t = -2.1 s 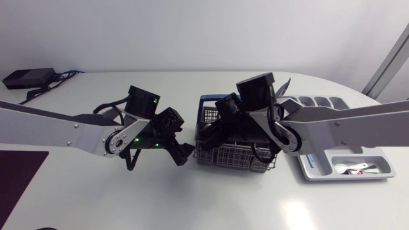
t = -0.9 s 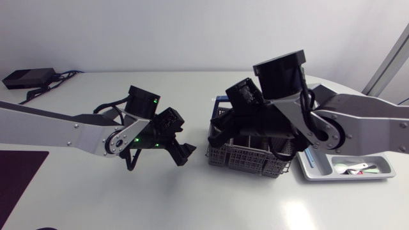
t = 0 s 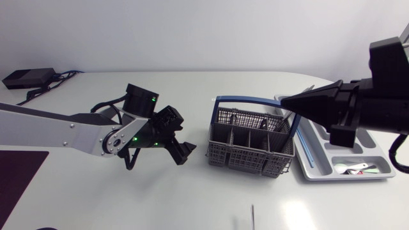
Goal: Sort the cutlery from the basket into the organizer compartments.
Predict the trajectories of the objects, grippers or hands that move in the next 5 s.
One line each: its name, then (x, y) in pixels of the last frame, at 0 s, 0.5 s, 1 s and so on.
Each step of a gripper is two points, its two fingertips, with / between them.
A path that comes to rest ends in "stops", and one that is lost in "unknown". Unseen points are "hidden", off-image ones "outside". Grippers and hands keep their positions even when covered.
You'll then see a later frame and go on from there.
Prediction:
small metal spoon: (254, 224) (258, 225) (261, 225) hidden hidden (251, 218) (250, 158) (247, 113) (249, 102) (251, 99) (252, 99)
robot's left gripper: (182, 132)/(196, 153) (187, 140)/(198, 164) (189, 146)/(199, 174) (189, 156)/(197, 185) (188, 157)/(196, 186) (188, 157)/(195, 186) (211, 157)/(218, 190) (238, 123)/(252, 154) (242, 125)/(253, 146) (252, 135)/(258, 148) (255, 138)/(256, 141)
robot's right gripper: (279, 104)/(279, 104) (288, 176)/(290, 165) outside/(271, 212) outside/(252, 225) outside outside (247, 161)/(247, 161) (241, 111)/(241, 111) (244, 105)/(244, 105) (245, 104)/(245, 104) (246, 102)/(246, 102)

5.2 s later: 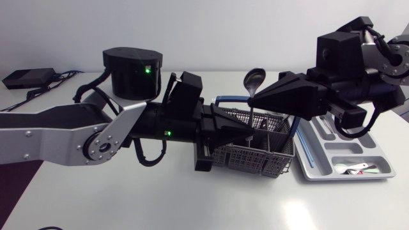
small metal spoon: (252, 98) (247, 97) (235, 82) (223, 67) (221, 64) (219, 63) (220, 64) (229, 67) (269, 86) (330, 117) (364, 147)
robot's left gripper: (254, 138)/(255, 139) (246, 134)/(246, 134) (232, 112)/(232, 112) (222, 95)/(222, 95) (221, 93)/(221, 93) (221, 94)/(221, 94) (222, 96)/(222, 96) (215, 89)/(228, 99) (187, 70)/(214, 85) (196, 87)/(222, 109) (202, 98)/(226, 121)
robot's right gripper: (246, 102)/(246, 102) (260, 106)/(251, 91) (220, 88)/(235, 70) (211, 82)/(232, 67) (213, 75)/(224, 67) (212, 70)/(218, 67) (214, 68)/(216, 66) (214, 72)/(215, 71) (273, 79)/(273, 78) (347, 118)/(347, 117) (358, 154)/(357, 153)

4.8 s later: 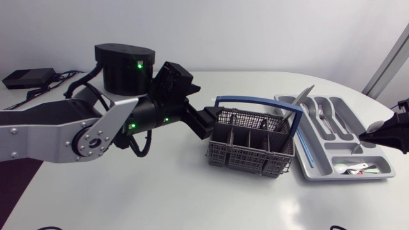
gray cutlery basket with blue handle: (252, 137) (252, 137) (252, 137) (252, 137) (252, 137) (252, 137) (242, 138) (229, 138) (222, 139) stops
small metal spoon: (367, 136) (365, 159) (355, 169) stops
metal table knife: (291, 112) (291, 112) (291, 112) (291, 112) (291, 112) (290, 112) (277, 126) (261, 144) (251, 154) stops
metal table knife: (289, 114) (289, 114) (289, 114) (289, 114) (288, 113) (288, 113) (275, 127) (259, 143) (249, 153) stops
robot's left gripper: (200, 93)/(224, 115) (203, 103)/(225, 127) (207, 111)/(228, 138) (215, 126)/(231, 159) (218, 148)/(227, 172) (215, 162)/(216, 166) (200, 144)/(200, 144) (193, 118)/(193, 118) (186, 114)/(186, 114) (194, 121)/(194, 121) (198, 139)/(198, 139)
robot's right gripper: (358, 140)/(358, 139) (363, 164)/(363, 163) (359, 170)/(358, 167) (355, 164)/(353, 142) (318, 127)/(322, 115) (281, 124)/(282, 123) (273, 131)/(274, 130) (257, 159)/(257, 158) (264, 163)/(265, 153) (271, 164)/(272, 147) (251, 158)/(251, 146)

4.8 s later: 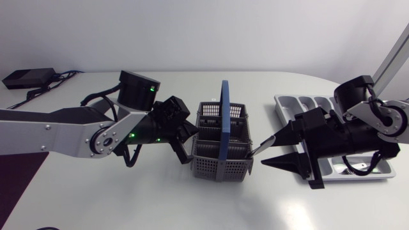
metal table knife: (251, 154) (252, 151) (258, 136) (298, 99) (346, 91) (383, 98) (390, 110) (375, 110) (366, 109) (363, 112) (363, 121)
metal table knife: (249, 153) (249, 151) (253, 142) (284, 108) (333, 98) (378, 101) (389, 111) (373, 110) (365, 110) (362, 113) (361, 122)
robot's left gripper: (198, 135)/(198, 135) (198, 139)/(198, 139) (204, 143)/(204, 144) stops
robot's right gripper: (260, 164)/(260, 147) (246, 151)/(246, 149) (250, 138)/(250, 138) (287, 99)/(287, 99) (337, 86)/(337, 86) (376, 92)/(376, 92) (384, 103)/(384, 103) (373, 105)/(373, 104) (364, 105)/(364, 105) (356, 101)/(357, 101) (353, 118)/(353, 118)

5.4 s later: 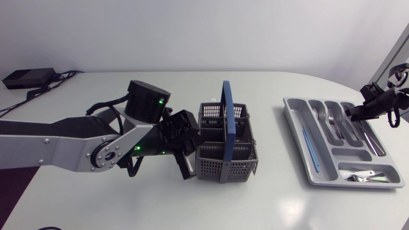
gray cutlery basket with blue handle: (227, 139) (227, 139) (227, 139) (227, 139) (227, 139) (226, 139) (230, 145) (229, 144) (228, 144) (212, 138) (208, 131)
metal table knife: (366, 132) (360, 131) stops
metal table knife: (362, 132) (356, 130) stops
robot's left gripper: (204, 146)/(204, 146) (204, 145)/(204, 145) (199, 148)/(199, 148) (205, 181)/(205, 181) (209, 189)/(209, 189) (195, 167)/(195, 167) (189, 154)/(189, 154) (200, 164)/(200, 164) (192, 159)/(192, 159) (173, 137)/(173, 137) (172, 125)/(172, 125)
robot's right gripper: (352, 122)/(352, 122) (345, 118)/(359, 116) (321, 105)/(338, 97) (279, 112)/(286, 105) (251, 115)/(251, 114) (238, 144)/(238, 144) (245, 131)/(245, 131) (277, 120)/(277, 120) (267, 129)/(267, 129) (251, 139)/(251, 139) (246, 133)/(246, 133)

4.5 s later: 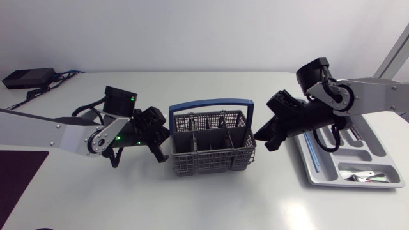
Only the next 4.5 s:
gray cutlery basket with blue handle: (212, 139) (208, 131) stops
robot's left gripper: (174, 139)/(174, 139) (172, 125)/(172, 125) (172, 121)/(172, 121) (172, 120)/(172, 120) (150, 107)/(150, 108) (107, 84)/(132, 102) (72, 90)/(108, 111) (57, 118)/(95, 130) (55, 142)/(91, 145) (56, 143)/(91, 146)
robot's right gripper: (252, 139)/(252, 139) (246, 134)/(246, 134) (245, 131)/(245, 131) (251, 126)/(251, 126) (276, 115)/(277, 114) (288, 119)/(310, 104) (307, 114)/(338, 101) (333, 112)/(373, 102) (335, 126)/(377, 119) (324, 139)/(363, 137)

